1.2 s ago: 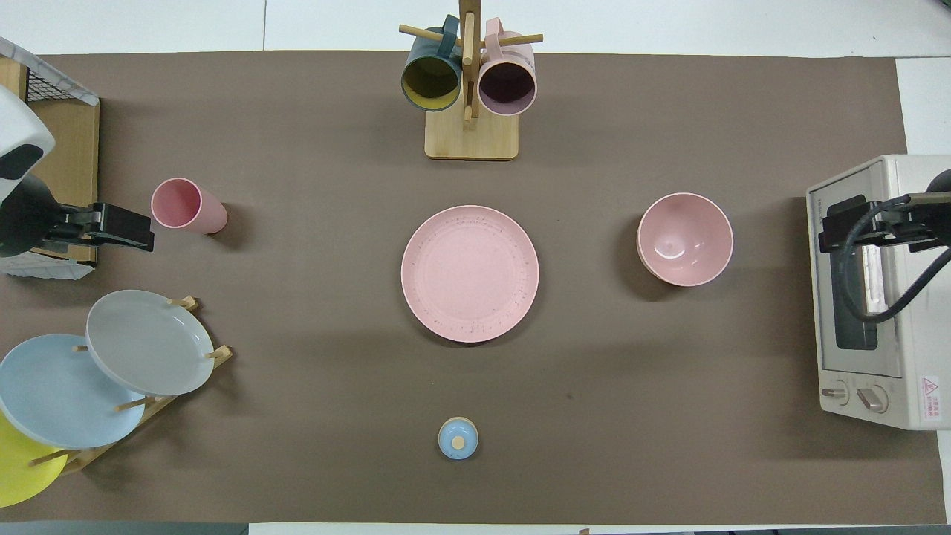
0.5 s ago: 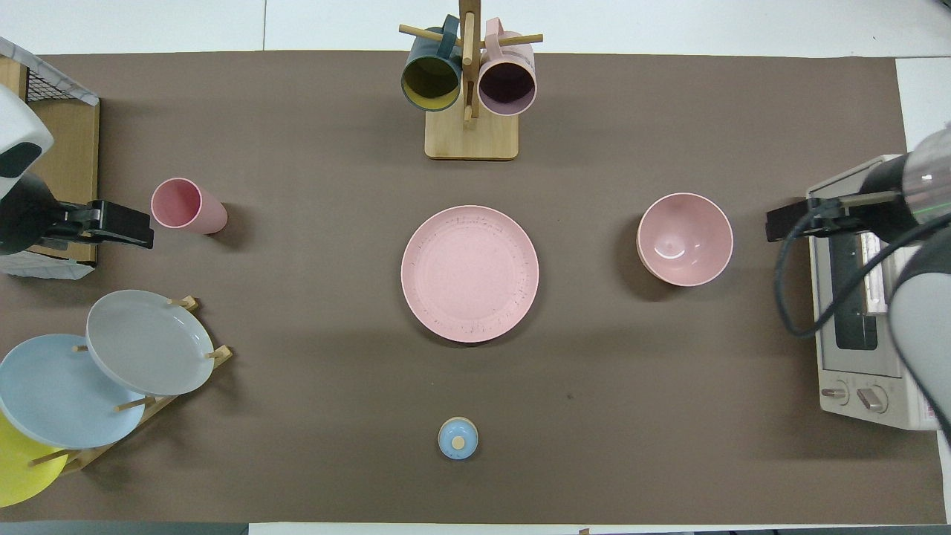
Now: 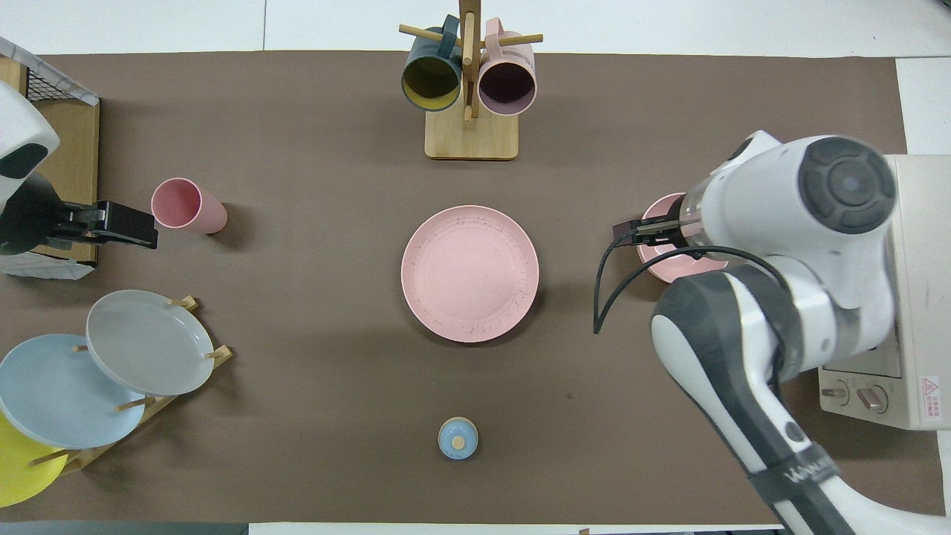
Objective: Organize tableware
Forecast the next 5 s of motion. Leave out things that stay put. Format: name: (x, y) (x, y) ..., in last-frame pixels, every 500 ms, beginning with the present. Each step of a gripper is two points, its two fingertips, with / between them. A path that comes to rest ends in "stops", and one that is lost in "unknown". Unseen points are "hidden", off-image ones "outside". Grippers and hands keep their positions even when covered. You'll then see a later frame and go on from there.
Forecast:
pink bowl: (685, 239) (685, 239) (685, 239) (618, 246) (550, 253) (484, 260) (473, 270) hidden (470, 273) stops
pink cup: (189, 205) (189, 205) (189, 205) (189, 205) (189, 205) (189, 205) (189, 205) (189, 205) (184, 198) (216, 206) hidden
robot's left gripper: (147, 237)/(66, 238) (150, 234)/(69, 235) (155, 233)/(75, 233) (155, 232)/(75, 232) (187, 199)/(116, 201) (211, 169)/(152, 171) (222, 182)/(165, 184) (226, 198)/(187, 200) (207, 195)/(204, 195) (229, 188)/(226, 189) (429, 243)/(426, 244)
robot's right gripper: (692, 231)/(630, 238) (665, 256)/(613, 264) (648, 264)/(632, 268) (622, 243)/(620, 244) (460, 265)/(458, 265) (442, 269)/(440, 270) (435, 276)/(433, 277) (450, 273)/(423, 274) (606, 198)/(538, 200) (829, 223)/(748, 224) (894, 251)/(813, 250)

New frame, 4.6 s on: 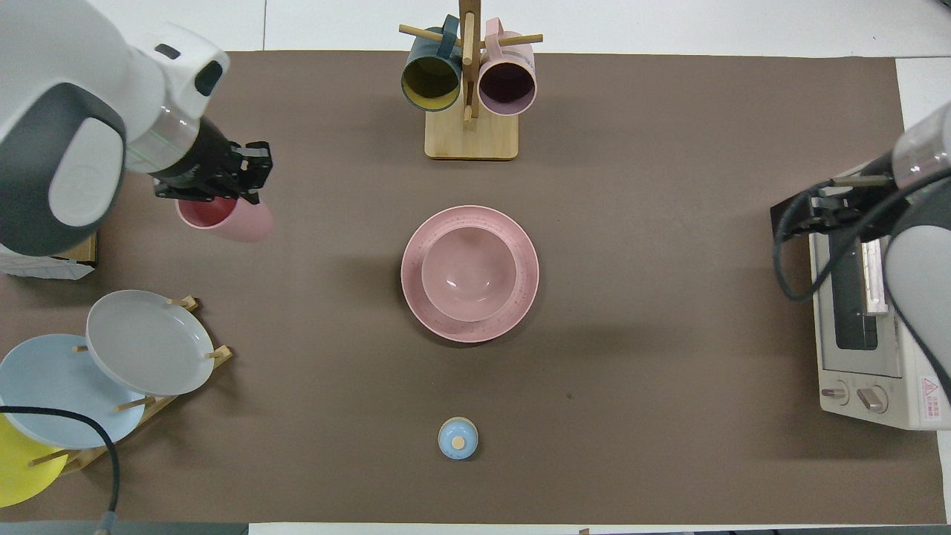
pink cup: (223, 208) hidden hidden hidden hidden hidden hidden (467, 269) stops
robot's left gripper: (250, 194)/(247, 195) (450, 251)/(447, 253) (488, 258)/(486, 259) (486, 256)/(484, 257) (482, 256)/(480, 257) (484, 253)/(476, 258) (484, 223)/(433, 252) (300, 184)/(229, 213) (140, 208)/(58, 218) (156, 233)/(76, 240) (150, 245)/(68, 252)
robot's right gripper: (854, 231)/(773, 232) (897, 251)/(816, 251) (941, 252)/(859, 254) (920, 253)/(837, 254) (890, 262)/(809, 265) (883, 264)/(804, 266) (899, 260)/(818, 262) (917, 261)/(835, 260) stops

